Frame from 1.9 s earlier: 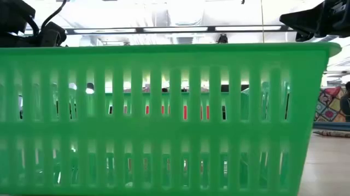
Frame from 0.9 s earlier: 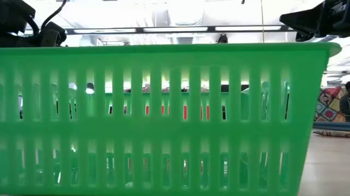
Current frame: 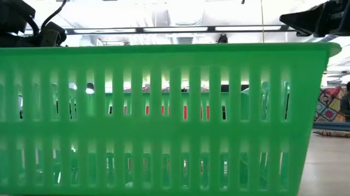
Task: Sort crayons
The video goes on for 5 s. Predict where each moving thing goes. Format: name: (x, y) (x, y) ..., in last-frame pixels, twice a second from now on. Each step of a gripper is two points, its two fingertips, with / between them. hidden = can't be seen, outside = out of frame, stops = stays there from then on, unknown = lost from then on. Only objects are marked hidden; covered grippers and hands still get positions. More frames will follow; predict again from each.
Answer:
left gripper: (77, 73)/(71, 75) (77, 73)/(71, 75) (77, 73)/(71, 75) (75, 77)/(69, 78) (71, 77)/(64, 78) (72, 81)/(65, 82) (74, 86)/(66, 87) (77, 95)/(68, 96) (80, 103)/(71, 104) (83, 111)/(73, 112) (88, 115)/(77, 117)
right gripper: (279, 17)/(279, 20) (282, 0)/(283, 0) (278, 15)/(279, 16) (277, 45)/(279, 47) (279, 74)/(283, 75) (277, 101)/(282, 102) (273, 124)/(279, 125) (266, 129)/(273, 130) (253, 126)/(260, 127) (240, 123)/(247, 124) (236, 118)/(242, 119)

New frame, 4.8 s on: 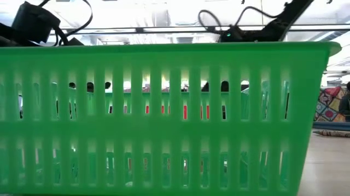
left gripper: (85, 115)/(74, 117) (93, 115)/(82, 117) (101, 115)/(90, 117) (95, 126)/(84, 127) (117, 110)/(106, 111) stops
right gripper: (232, 121)/(239, 122) (241, 113)/(247, 114) (249, 105)/(255, 106) (267, 87)/(273, 88) (271, 106)/(277, 107) (291, 117)/(297, 118) (314, 124)/(318, 124) (326, 129)/(330, 129) (316, 126)/(320, 126) (308, 125)/(312, 125) (318, 115)/(322, 115)

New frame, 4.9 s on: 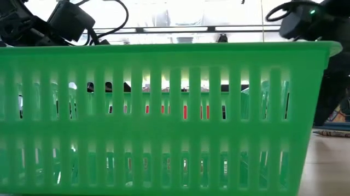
left gripper: (115, 110)/(104, 111) (118, 109)/(107, 110) (120, 103)/(109, 105) (124, 92)/(113, 94) (126, 89)/(115, 90) (126, 89)/(115, 90) (126, 89)/(115, 90) (116, 96)/(105, 97) (92, 113)/(81, 114) (75, 121)/(65, 123) (61, 127)/(50, 128)
right gripper: (317, 126)/(320, 125) (324, 73)/(326, 76) (349, 68)/(349, 70) outside outside outside outside (273, 105)/(278, 107) (196, 87)/(200, 90) (167, 61)/(169, 64) (185, 59)/(187, 61)

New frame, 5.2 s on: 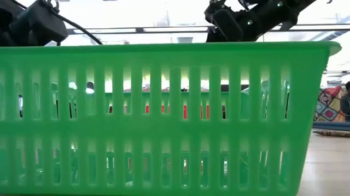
left gripper: (55, 131)/(43, 132) (60, 129)/(47, 130) (66, 127)/(52, 128) (58, 135)/(45, 136) (58, 144)/(49, 145) (59, 144)/(55, 145) (88, 115)/(84, 116) (133, 63)/(130, 66) (147, 52)/(144, 54) (150, 61)/(147, 64) (136, 86)/(133, 88)
right gripper: (196, 66)/(199, 69) (199, 68)/(201, 71) (202, 70)/(204, 73) (203, 72)/(206, 74) (203, 72)/(206, 74) (203, 71)/(206, 74) (188, 59)/(190, 62) (160, 38)/(162, 44) (151, 39)/(155, 47) (156, 46)/(158, 51) (163, 42)/(165, 46)

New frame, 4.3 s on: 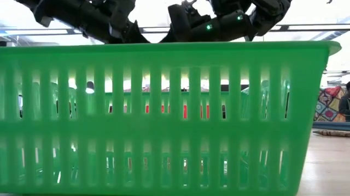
left gripper: (155, 51)/(153, 54) (141, 76)/(138, 78) (127, 101)/(124, 103) (116, 126)/(113, 127) (114, 133)/(110, 134) (116, 133)/(108, 134) (130, 106)/(121, 108) (160, 62)/(154, 65) (175, 54)/(171, 58) (176, 50)/(173, 52) (175, 47)/(172, 50)
right gripper: (153, 47)/(155, 53) (160, 44)/(162, 48) (168, 40)/(169, 43) (171, 43)/(172, 46) (176, 47)/(178, 50) (179, 48)/(181, 51) (186, 46)/(188, 48) (173, 44)/(174, 47) (168, 57)/(170, 59) (168, 57)/(171, 60) (201, 98)/(205, 100)

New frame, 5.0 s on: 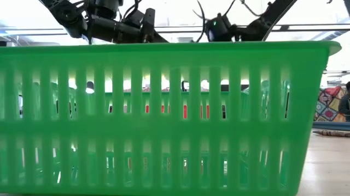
left gripper: (175, 47)/(172, 50) (141, 73)/(137, 75) (108, 98)/(102, 100) (74, 124)/(67, 125) (72, 126)/(60, 127) (70, 131)/(56, 132) (65, 144)/(55, 145) (65, 146)/(59, 147) (65, 144)/(60, 145) (91, 114)/(87, 115) (140, 60)/(137, 63)
right gripper: (201, 98)/(205, 100) (203, 77)/(206, 79) (206, 57)/(208, 59) (208, 36)/(209, 39) (204, 40)/(206, 43) (201, 44)/(203, 46) (201, 45)/(203, 47) (201, 45)/(203, 47) (201, 45)/(202, 47) (196, 44)/(197, 47) (180, 41)/(181, 45)

